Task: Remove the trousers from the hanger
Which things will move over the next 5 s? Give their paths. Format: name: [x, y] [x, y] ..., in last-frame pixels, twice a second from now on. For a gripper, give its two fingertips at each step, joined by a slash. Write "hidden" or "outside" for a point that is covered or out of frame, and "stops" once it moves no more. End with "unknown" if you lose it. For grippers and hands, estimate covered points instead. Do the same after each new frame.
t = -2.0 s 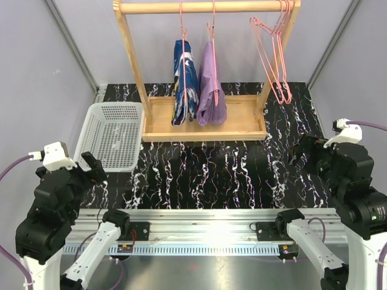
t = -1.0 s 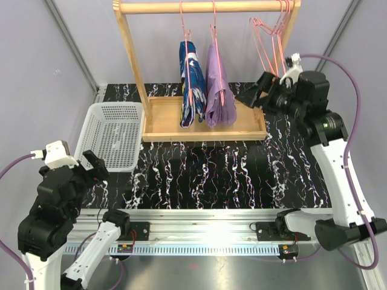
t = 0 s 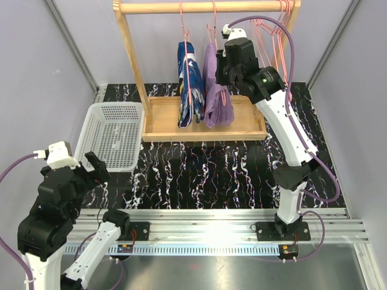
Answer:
purple trousers: [217, 91] [210, 87] [213, 88] [219, 76] [229, 83] [245, 106] [252, 116] [268, 109] [271, 106] [273, 109] [273, 105]
pink hanger: [217, 57] [216, 57] [219, 56] [229, 46] [244, 55] [265, 78] [273, 85] [289, 81] [301, 83] [303, 80] [306, 74]
blue patterned trousers: [190, 85] [183, 83] [182, 85] [190, 85] [178, 83] [192, 85] [180, 83] [188, 85] [188, 84] [183, 84] [190, 85]
robot's left gripper: [77, 172]/[103, 163] [80, 172]/[107, 164] [84, 171]/[111, 164] [97, 163]/[122, 160] [107, 139]/[132, 139] [139, 117]/[165, 125] [216, 132]/[243, 149] [246, 130]/[272, 146] [253, 126]/[276, 138] [245, 144]/[266, 161] [241, 140]/[263, 155]
robot's right gripper: [217, 74]/[222, 74] [218, 74]/[219, 74] [220, 70]/[220, 70] [228, 61]/[228, 61] [242, 70]/[243, 70] [261, 96]/[261, 96] [270, 107]/[270, 107] [281, 103]/[281, 103] [289, 106]/[289, 106] [290, 102]/[290, 102] [291, 98]/[292, 98]

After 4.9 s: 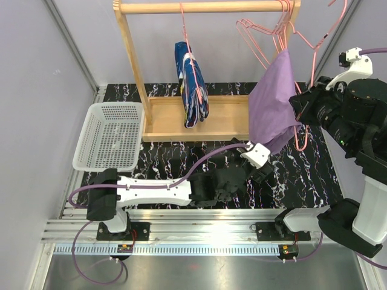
purple trousers: [273, 105] [275, 106] [271, 105] [267, 104] [266, 107] [267, 110] [268, 109] [264, 107] [268, 105] [270, 105] [275, 106]
pink hanger: [306, 74] [304, 72] [301, 72] [297, 71] [294, 76] [291, 78] [291, 77] [291, 76] [296, 71] [300, 71] [304, 72]
blue patterned trousers: [192, 85] [184, 83] [185, 84] [187, 84] [180, 85] [191, 85] [181, 84] [187, 85] [188, 85] [183, 86] [190, 84]
robot's left gripper: [242, 141]/[265, 157] [237, 135]/[259, 149] [237, 142]/[257, 156] [234, 136]/[254, 149] [239, 134]/[258, 146] [243, 125]/[266, 136] [250, 133]/[273, 147] [247, 132]/[270, 145] [238, 141]/[259, 156] [242, 139]/[263, 153] [239, 136]/[260, 149]
robot's right gripper: [291, 99]/[291, 99] [288, 98]/[288, 98] [282, 96]/[283, 96] [280, 95]/[280, 95] [277, 99]/[277, 99] [274, 101]/[274, 101] [276, 98]/[276, 98] [275, 98]/[276, 98] [281, 94]/[282, 94] [284, 95]/[284, 95] [287, 96]/[287, 96]

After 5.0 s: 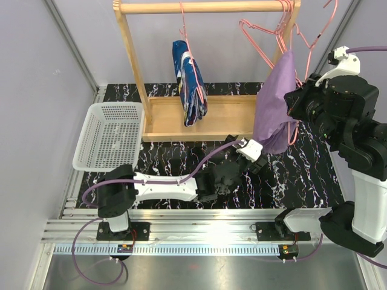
purple trousers: [275, 106] [270, 110] [270, 112] [270, 114] [267, 117] [264, 122] [256, 124] [248, 126] [244, 134] [240, 137] [234, 127]
pink hanger: [304, 72] [296, 76] [292, 80] [288, 82] [285, 85] [280, 88] [271, 92] [265, 95] [261, 104] [260, 114] [264, 129]
blue patterned trousers: [190, 84] [178, 85] [190, 85] [181, 85] [184, 86] [186, 84] [181, 86] [189, 84] [181, 85] [183, 85] [186, 84]
bunch of empty pink hangers: [275, 48] [273, 48] [275, 48] [272, 47] [270, 47] [270, 46] [263, 45] [251, 45] [239, 46] [226, 47] [236, 47]
robot's left gripper: [239, 136]/[260, 149] [239, 132]/[262, 143] [242, 124]/[267, 133] [246, 121]/[271, 130] [244, 120]/[269, 130] [244, 115]/[269, 127] [254, 120]/[268, 128] [258, 124]/[258, 124] [244, 118]/[244, 118] [229, 101]/[229, 101] [226, 91]/[226, 91]
robot's right gripper: [287, 96]/[287, 96] [280, 98]/[280, 98] [276, 99]/[276, 99] [273, 102]/[273, 102] [270, 104]/[270, 104] [266, 108]/[266, 108] [259, 113]/[259, 113] [258, 114]/[258, 114] [256, 119]/[256, 119] [257, 135]/[258, 135] [261, 150]/[262, 150]

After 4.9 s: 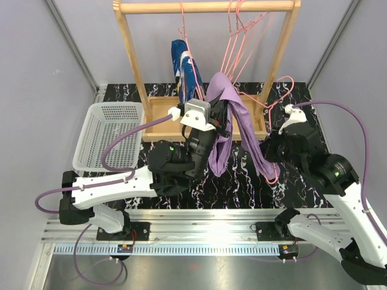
purple trousers: [236, 126] [224, 131] [199, 126] [148, 133] [122, 140] [86, 141] [91, 139] [116, 137] [115, 139] stops
pink hanger: [264, 126] [265, 144] [273, 138] [286, 130] [293, 123] [294, 121] [294, 122] [294, 123] [295, 123] [297, 122] [302, 118]
blue patterned trousers: [188, 83] [178, 85] [187, 84] [182, 85] [185, 85] [183, 85] [184, 85] [187, 84] [182, 84] [184, 84] [188, 82]
bunch of empty pink hangers: [238, 47] [229, 47] [239, 50] [237, 52] [235, 54] [234, 54] [231, 52] [228, 51] stops
robot's left gripper: [227, 92]/[227, 92] [215, 86]/[215, 86] [191, 73]/[191, 73] [131, 85]/[131, 85] [91, 101]/[91, 101] [66, 106]/[66, 106] [82, 106]/[82, 106] [114, 105]/[114, 105] [120, 114]/[121, 114] [110, 108]/[130, 108] [106, 108]/[124, 104]
robot's right gripper: [260, 147]/[261, 147] [264, 163]/[264, 163] [272, 159]/[272, 159] [284, 149]/[284, 149] [289, 143]/[289, 143] stops

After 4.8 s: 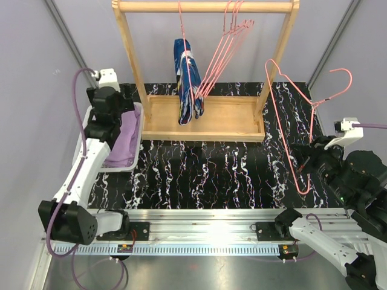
pink hanger: [298, 121] [308, 114] [310, 106] [286, 88] [269, 56] [269, 50] [266, 54] stops
blue patterned trousers: [189, 82] [186, 82] [184, 83] [185, 84] [182, 83] [185, 83] [182, 84] [182, 83] [179, 84] [182, 84] [186, 83]
bunch of empty pink hangers: [226, 51] [226, 52] [228, 52] [230, 53] [230, 53] [232, 54] [232, 54] [232, 54] [232, 54] [233, 54] [235, 53]
robot's left gripper: [103, 101]/[125, 97] [119, 133]/[137, 126] [118, 139]/[135, 130] [97, 114]/[118, 104] [85, 138]/[110, 129] [87, 148]/[113, 142] [83, 150]/[110, 145] [86, 150]/[112, 145] [94, 151]/[119, 147] [104, 154]/[128, 151] [109, 155]/[132, 153]
robot's right gripper: [291, 144]/[291, 144] [295, 141]/[296, 140] [301, 131]/[302, 131] [287, 115]/[287, 115] [273, 73]/[273, 73] [270, 69]/[271, 69] [264, 72]/[277, 72] [260, 63]/[284, 66] [193, 76]/[216, 74] [178, 76]/[201, 73] [187, 72]/[194, 71]

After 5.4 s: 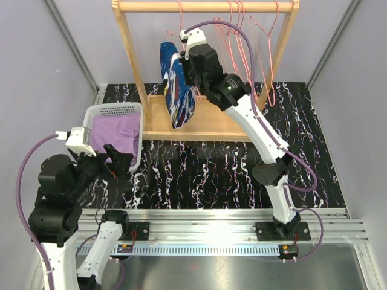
blue patterned trousers: [177, 85] [184, 83] [181, 82] [182, 74] [185, 75] [188, 88] [190, 107] [191, 100] [199, 92] [195, 89] [190, 97]
pink hanger: [184, 57] [186, 56] [185, 54] [190, 47] [196, 50] [200, 63] [197, 78] [199, 70] [208, 62] [208, 59] [198, 70]
robot's left gripper: [110, 155]/[133, 155] [110, 155]/[133, 155] [108, 155]/[132, 155] [108, 155]/[131, 155] [112, 141]/[135, 141] [140, 121]/[162, 128] [175, 137]/[198, 153] [177, 147]/[201, 159] [170, 146]/[195, 155] [181, 146]/[205, 155] [177, 140]/[193, 144]
robot's right gripper: [186, 70]/[189, 69] [189, 68]/[189, 68] [188, 62]/[188, 62] [190, 52]/[190, 52] [200, 59]/[200, 59] [202, 71]/[202, 71] [200, 93]/[200, 93] [203, 91]/[203, 91] [210, 87]/[210, 87] [208, 88]/[208, 88] [198, 100]/[198, 100]

